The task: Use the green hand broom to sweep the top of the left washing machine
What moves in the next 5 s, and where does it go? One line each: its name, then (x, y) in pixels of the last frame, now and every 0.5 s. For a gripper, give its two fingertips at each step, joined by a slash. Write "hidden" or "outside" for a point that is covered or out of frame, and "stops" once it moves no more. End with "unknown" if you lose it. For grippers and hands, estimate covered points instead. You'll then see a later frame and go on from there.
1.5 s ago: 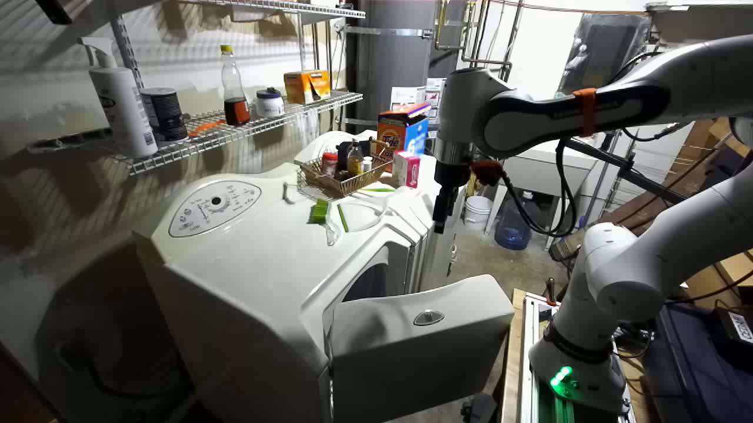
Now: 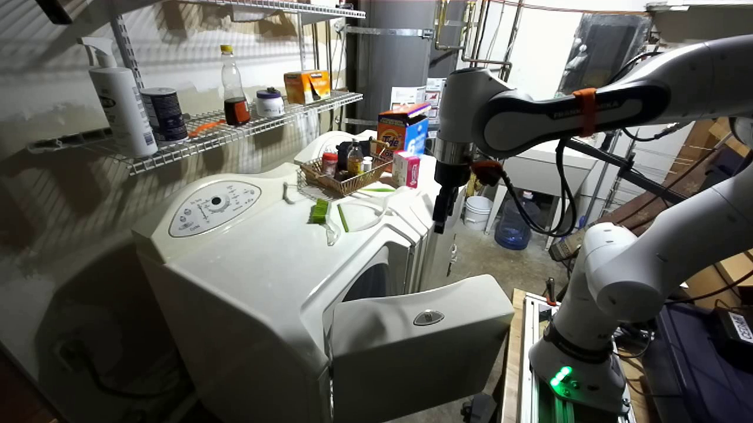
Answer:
gripper: (447, 214)/(438, 230) (447, 214)/(438, 230) (412, 202)/(397, 212) (372, 201)/(346, 207) (353, 205)/(325, 208) (348, 208)/(321, 212) (347, 217)/(321, 220) (343, 229)/(318, 230) (340, 233)/(327, 233) (340, 230)/(334, 230) (344, 221)/(339, 223)

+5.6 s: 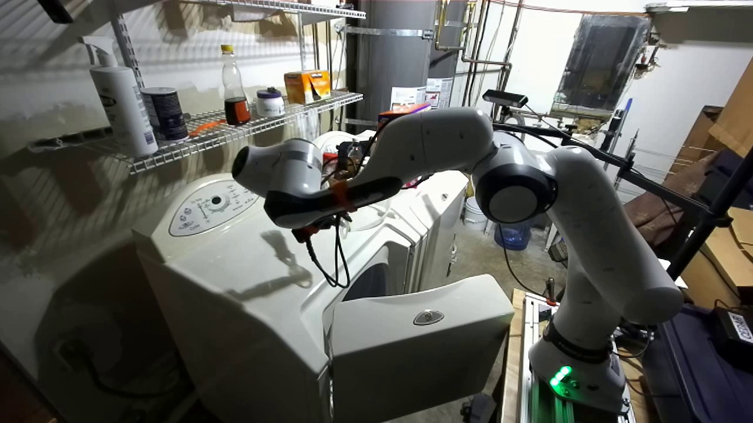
green hand broom: hidden hidden hidden hidden (231, 257) (222, 269) (225, 280) hidden hidden hidden (259, 269)
gripper: (349, 218)/(344, 223) (347, 218)/(343, 223) (335, 221)/(332, 227) (310, 228)/(309, 236) (279, 236)/(280, 243) (268, 248)/(269, 256) (275, 254)/(277, 262) (274, 258)/(276, 266) (275, 254)/(276, 262) (280, 252)/(281, 259) (296, 246)/(297, 253)

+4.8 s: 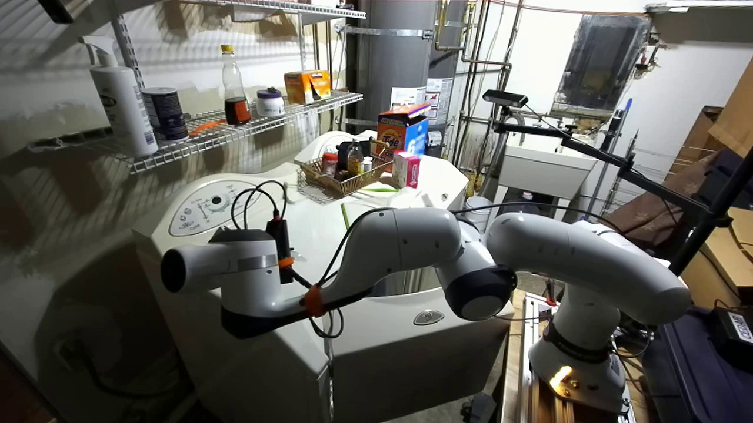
green hand broom: (256, 269) (261, 268) hidden (217, 271) (215, 287) (220, 297) (225, 302) (235, 303) (249, 295) (249, 290) (251, 283)
gripper: (290, 248)/(291, 256) (299, 243)/(299, 250) (284, 236)/(284, 244) (273, 255)/(274, 263) (269, 262)/(271, 270) (267, 263)/(270, 270) (259, 263)/(263, 269) (266, 261)/(270, 265) (280, 254)/(284, 258) (285, 254)/(288, 259) (291, 260)/(293, 266)

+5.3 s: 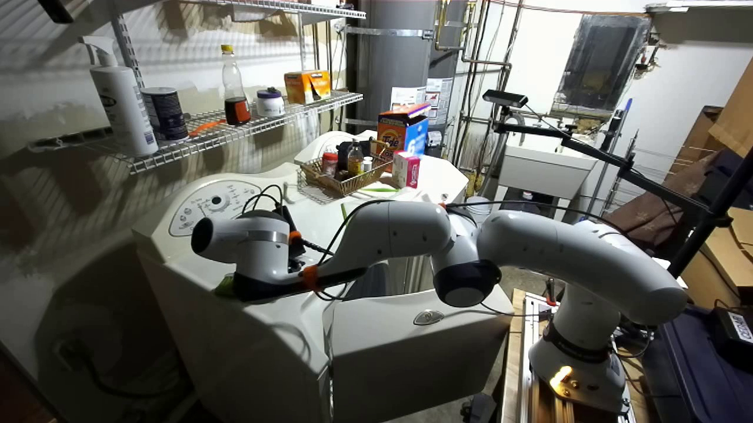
green hand broom: (255, 275) (293, 274) (304, 284) (294, 283) (285, 281) (289, 288) (289, 291) (299, 279) (307, 270) (303, 260) (296, 257)
gripper: (300, 256)/(303, 262) (323, 252)/(326, 258) (337, 252)/(339, 259) (321, 249)/(322, 257) (323, 253)/(324, 261) (327, 262)/(328, 269) (325, 266)/(326, 273) (343, 254)/(344, 261) (351, 242)/(352, 249) (340, 236)/(342, 244) (340, 244)/(341, 252)

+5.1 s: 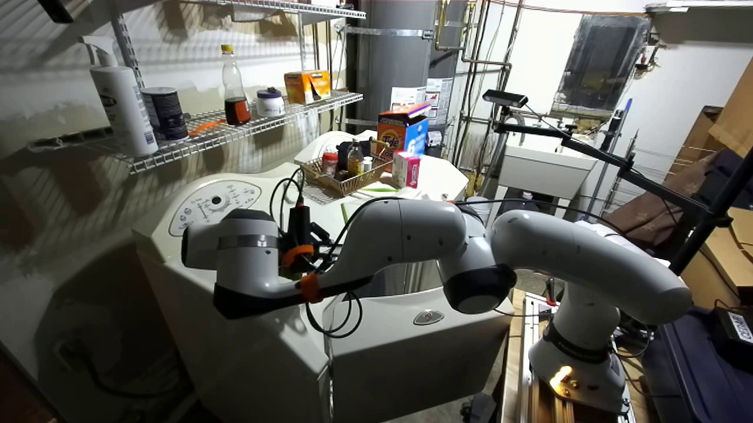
green hand broom: (295, 256) (294, 261) (297, 261) (294, 260) (275, 259) (262, 254) (262, 250) (283, 250) (301, 246) (307, 257) (312, 261)
gripper: (341, 246)/(341, 253) (334, 253)/(334, 261) (337, 249)/(336, 257) (337, 247)/(335, 254) (300, 239)/(299, 246) (268, 231)/(268, 238) (285, 229)/(286, 236) (311, 232)/(312, 240) (336, 222)/(336, 229) (348, 233)/(348, 240) (352, 232)/(352, 239)

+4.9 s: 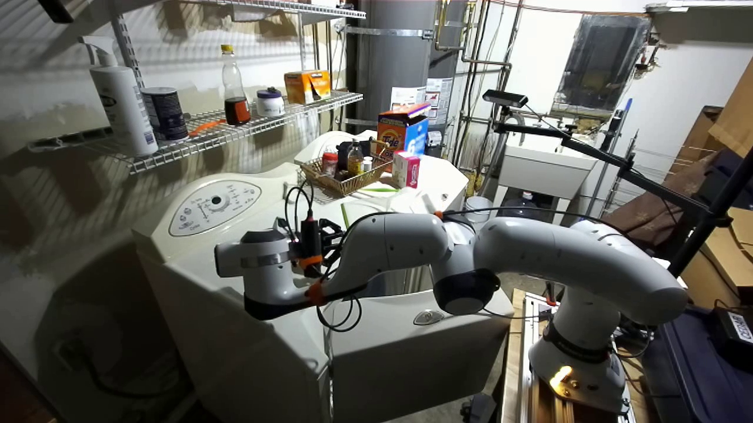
gripper: (352, 234)/(352, 240) (354, 228)/(355, 235) (348, 233)/(350, 239) (343, 228)/(347, 237) (336, 222)/(347, 245) (329, 219)/(344, 247) (328, 218)/(343, 246) (331, 221)/(345, 248) (331, 226)/(344, 253) (331, 236)/(342, 263) (327, 237)/(336, 265)

